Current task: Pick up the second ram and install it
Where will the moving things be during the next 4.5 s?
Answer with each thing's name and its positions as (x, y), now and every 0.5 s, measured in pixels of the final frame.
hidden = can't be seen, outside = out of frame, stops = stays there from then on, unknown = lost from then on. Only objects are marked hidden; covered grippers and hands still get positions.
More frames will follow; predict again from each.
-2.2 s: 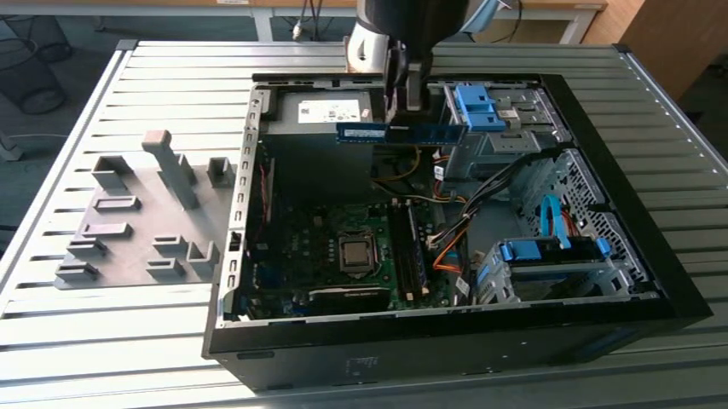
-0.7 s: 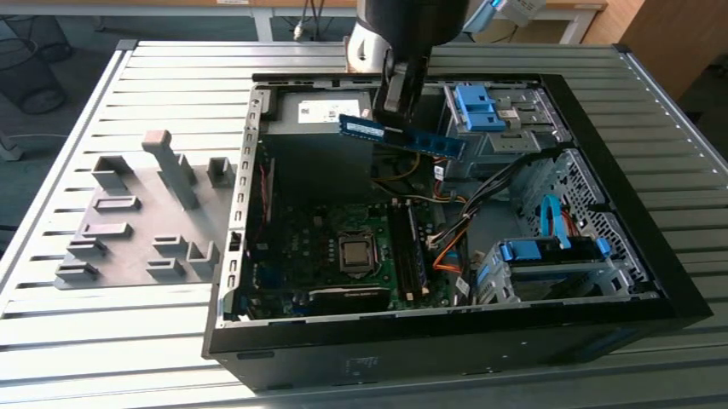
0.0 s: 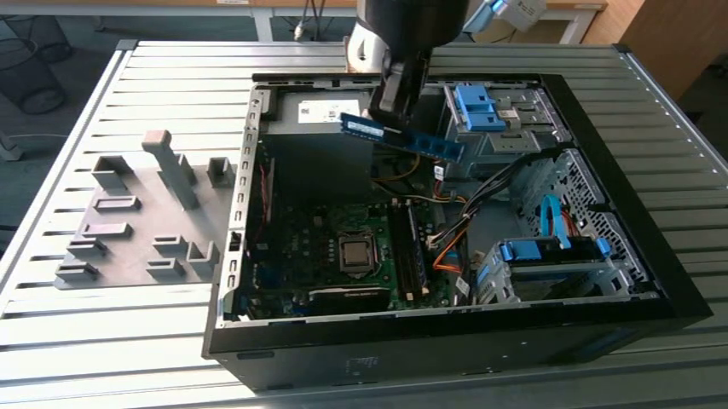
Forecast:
blue RAM stick: (402, 137) (402, 138) (403, 139) (403, 141) (403, 144) (404, 148) (404, 152) (404, 156) stops

